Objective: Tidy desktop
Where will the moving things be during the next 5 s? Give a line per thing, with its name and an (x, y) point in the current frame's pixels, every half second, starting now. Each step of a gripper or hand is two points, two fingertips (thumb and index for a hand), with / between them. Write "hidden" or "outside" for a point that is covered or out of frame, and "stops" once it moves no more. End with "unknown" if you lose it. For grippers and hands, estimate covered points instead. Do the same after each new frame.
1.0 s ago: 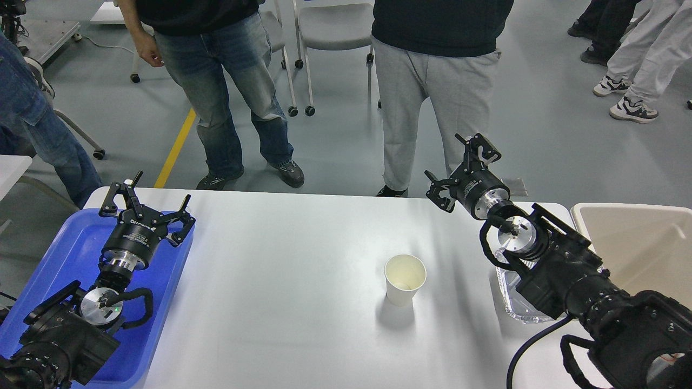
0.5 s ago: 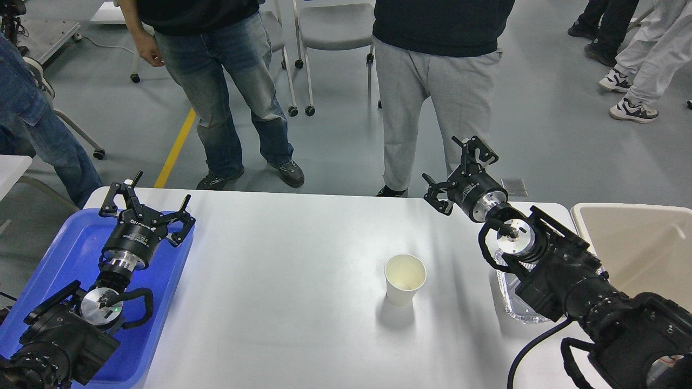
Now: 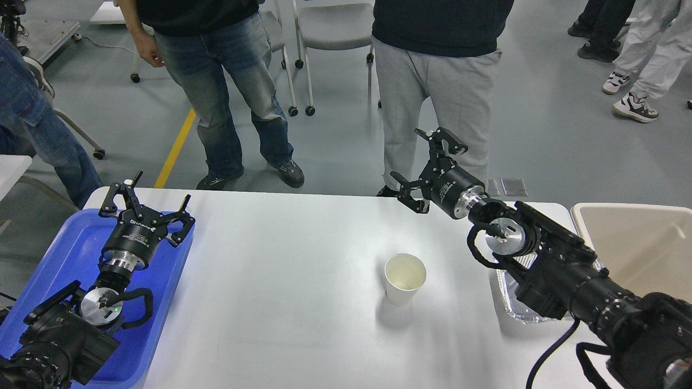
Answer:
white paper cup: (404, 279) (404, 279) (404, 279) (404, 279) (404, 279) (404, 279) (403, 278) (401, 278) (404, 250) (416, 194) (431, 158)
robot's right gripper: (424, 127)/(400, 165) (405, 141)/(399, 182) (396, 193)/(416, 220) (396, 232)/(425, 246) (386, 247)/(418, 256) (383, 257)/(410, 263) (393, 262)/(409, 264) (405, 266)/(405, 266) (410, 242)/(410, 242) (424, 182)/(424, 182) (441, 146)/(441, 146)

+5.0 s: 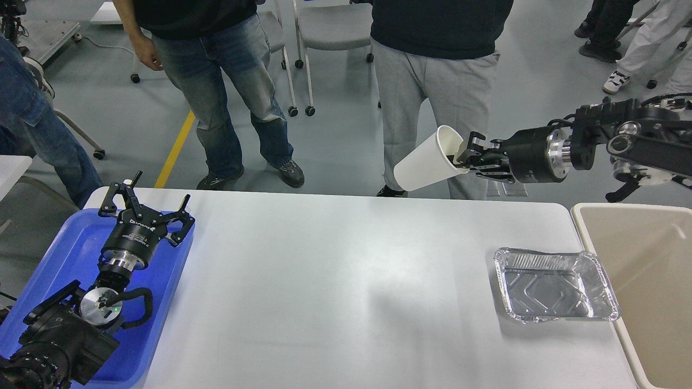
white paper cup: (430, 159) (515, 132) (621, 107) (670, 167) (674, 222) (679, 276) hidden hidden hidden hidden hidden
human hand on the right: outside outside outside outside outside (594, 55)/(601, 64) (627, 87)/(633, 96) (655, 104)/(660, 112) outside outside outside
robot's right gripper: (441, 147)/(441, 147) (500, 113)/(500, 113) (639, 110)/(639, 110) outside outside outside (691, 291)/(684, 315) (691, 279)/(678, 319) (677, 213)/(654, 251) (597, 126)/(561, 159) (470, 117)/(435, 149)

